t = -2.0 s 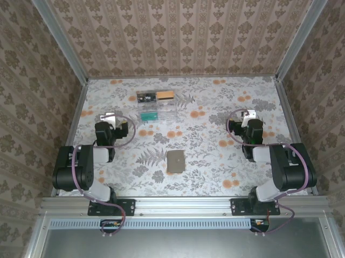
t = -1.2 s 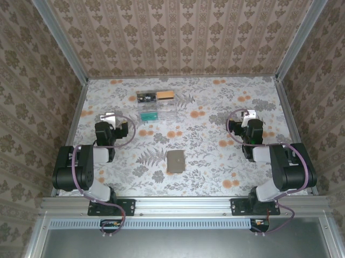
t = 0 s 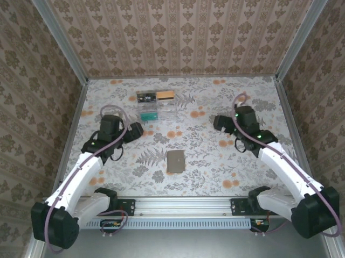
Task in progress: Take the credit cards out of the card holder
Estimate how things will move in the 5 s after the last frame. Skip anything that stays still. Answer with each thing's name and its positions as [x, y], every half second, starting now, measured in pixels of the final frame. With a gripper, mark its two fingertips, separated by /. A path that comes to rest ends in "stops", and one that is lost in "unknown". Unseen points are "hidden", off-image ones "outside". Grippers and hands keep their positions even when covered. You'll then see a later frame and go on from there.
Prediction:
robot's left gripper: [121, 135]/[138, 128] [127, 155]/[145, 147] [126, 157]/[143, 149] [126, 157]/[143, 150] [128, 158]/[145, 151] [144, 154]/[150, 152] [147, 150]/[158, 145] [146, 151]/[158, 146] [158, 153]/[164, 151] [182, 148]/[185, 148] [178, 148]/[182, 147]
robot's right gripper: [218, 120]/[237, 124] [181, 158]/[195, 153] [174, 162]/[180, 158] [176, 161]/[183, 157] [177, 160]/[180, 159] [177, 158]/[177, 158] [172, 149]/[172, 149] [183, 147]/[183, 147] [191, 150]/[191, 150] [191, 152]/[200, 151] [189, 159]/[194, 158]

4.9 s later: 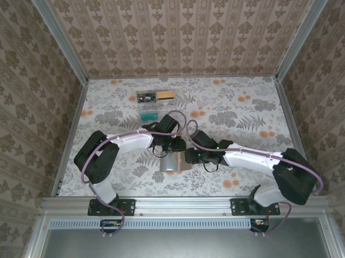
robot's left gripper: [181, 150]/[184, 149] [163, 156]/[170, 154] [161, 161]/[167, 159] [166, 160]/[172, 158] [177, 155]/[184, 154] [185, 156]/[191, 155] [182, 152]/[188, 151] [169, 152]/[175, 151] [163, 159]/[167, 158] [163, 159]/[165, 159] [164, 161]/[165, 161]
robot's right gripper: [187, 157]/[194, 156] [190, 160]/[194, 160] [190, 160]/[194, 160] [190, 160]/[194, 159] [190, 158]/[197, 158] [196, 156]/[205, 156] [190, 163]/[200, 162] [190, 161]/[198, 161] [186, 150]/[195, 149] [178, 155]/[181, 154] [177, 158]/[180, 159]

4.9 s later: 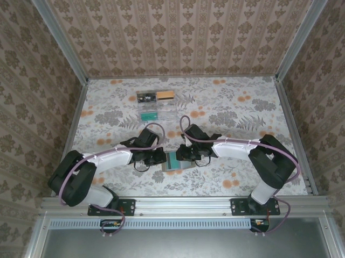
teal credit card: [172, 160] [173, 160] [175, 160] [176, 160] [176, 160] [176, 160] [178, 160] [181, 159] [184, 158] [183, 147] [183, 135]
robot's left gripper: [164, 160]/[165, 160] [165, 161]/[165, 161] [165, 161]/[165, 161] [163, 162]/[163, 162] [162, 163]/[162, 163] [165, 160]/[165, 160] [167, 160]/[167, 160] [166, 160]/[166, 160] [166, 160]/[166, 160] [159, 156]/[167, 155] [151, 139]/[162, 135]
robot's right gripper: [177, 158]/[180, 158] [177, 160]/[180, 160] [179, 160]/[179, 160] [182, 160]/[184, 160] [181, 159]/[181, 159] [180, 159]/[181, 159] [178, 160]/[181, 161] [181, 159]/[181, 159] [188, 158]/[188, 158] [193, 153]/[193, 153] [193, 139]/[193, 139]

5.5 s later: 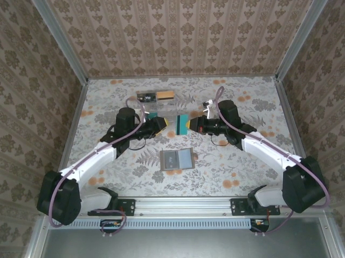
robot's left gripper: [165, 127]/[168, 123] [170, 126]/[172, 123] [172, 123]/[172, 123] [168, 123]/[168, 123] [149, 123]/[149, 123] [145, 122]/[145, 122] [145, 118]/[145, 118] [148, 116]/[148, 116] [149, 117]/[149, 117] [148, 113]/[149, 116] [147, 109]/[148, 113]
robot's right gripper: [187, 125]/[187, 125] [183, 123]/[183, 123] [183, 123]/[183, 123] [183, 123]/[191, 127] [191, 120]/[202, 124] [198, 116]/[209, 121] [198, 114]/[209, 119] [197, 115]/[208, 120] stops

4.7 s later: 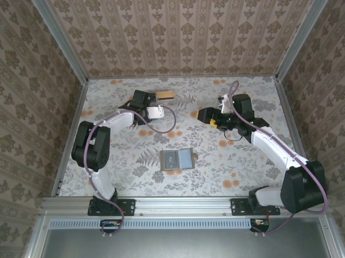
robot's left gripper: [148, 112]/[148, 116] [147, 109]/[148, 112] [146, 106]/[148, 112] [140, 93]/[147, 105] [115, 97]/[136, 103] [130, 134]/[141, 131] [154, 153]/[161, 150] [164, 157]/[169, 155] [166, 160]/[170, 159] [169, 160]/[173, 159] [169, 160]/[173, 158]
robot's right gripper: [196, 116]/[208, 122] [196, 116]/[208, 122] [197, 116]/[208, 122] [193, 121]/[205, 126] [183, 139]/[193, 139] [187, 151]/[191, 150] [187, 160]/[191, 159] [187, 160]/[191, 160] [188, 161]/[191, 160] [188, 161]/[191, 161] [190, 158]/[195, 157]

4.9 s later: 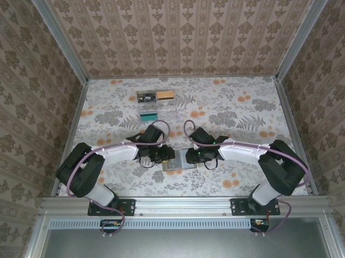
robot's left gripper: [170, 159]/[174, 158] [166, 160]/[171, 158] [166, 161]/[171, 160] [169, 160]/[176, 157] [170, 159]/[179, 157] [171, 159]/[180, 156] [181, 153]/[189, 151] [176, 153]/[181, 152] [169, 158]/[169, 158] [168, 161]/[168, 161] [168, 161]/[168, 161]
robot's right gripper: [188, 159]/[193, 159] [191, 159]/[197, 158] [190, 160]/[196, 159] [189, 160]/[195, 159] [189, 160]/[195, 159] [189, 160]/[195, 159] [196, 156]/[202, 156] [194, 154]/[201, 154] [182, 156]/[185, 156] [179, 158]/[182, 158] [178, 159]/[181, 160]

